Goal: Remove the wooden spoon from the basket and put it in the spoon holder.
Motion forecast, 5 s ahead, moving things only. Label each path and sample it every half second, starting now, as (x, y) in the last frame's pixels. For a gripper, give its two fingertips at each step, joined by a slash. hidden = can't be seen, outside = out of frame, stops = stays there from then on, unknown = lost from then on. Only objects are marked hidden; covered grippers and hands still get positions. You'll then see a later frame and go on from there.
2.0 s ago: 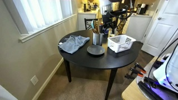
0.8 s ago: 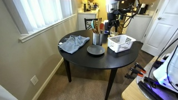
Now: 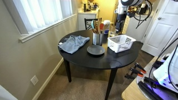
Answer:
gripper: (120, 32)/(117, 34) (119, 34)/(119, 36) (121, 37)/(122, 38) (121, 37)/(122, 39) (121, 39)/(122, 40) (119, 42)/(121, 43) (117, 41)/(119, 43) (117, 42)/(118, 44) (118, 45)/(119, 47) (118, 45)/(119, 49) (118, 47)/(118, 50)

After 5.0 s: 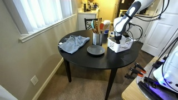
wooden spoon: (120, 47) (119, 47) (119, 46) (118, 45) (117, 43) (116, 40) (117, 38) (118, 35) (120, 32) (126, 29) (126, 25)
gripper: (118, 47)/(118, 50) (117, 47)/(117, 49) (117, 47)/(117, 47) (116, 46)/(116, 47) (114, 43)/(114, 43) (114, 39)/(114, 40) (114, 37)/(114, 37) (115, 35)/(115, 36) (118, 32)/(118, 33) (123, 29)/(123, 30) (124, 26)/(124, 27)

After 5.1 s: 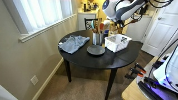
wooden spoon: (126, 25) (123, 21) (119, 19) (117, 20) (117, 20) (115, 18) (111, 14) (106, 16) (105, 18) (103, 20) (102, 22)
gripper: (123, 25)/(124, 26) (121, 22)/(121, 23) (118, 19)/(118, 20) (117, 19)/(118, 20) (117, 19)/(118, 20) (117, 18)/(117, 19) (114, 9)/(114, 10) (109, 11)/(110, 12) (107, 14)/(108, 15) (104, 17)/(105, 17) (103, 19)/(104, 19)

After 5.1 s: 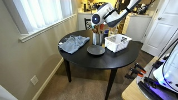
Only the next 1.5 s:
wooden spoon: (101, 23) (100, 24) (100, 27) (100, 28)
gripper: (103, 19)/(104, 19) (101, 20)/(102, 21) (99, 21)/(101, 21) (98, 21)/(102, 22)

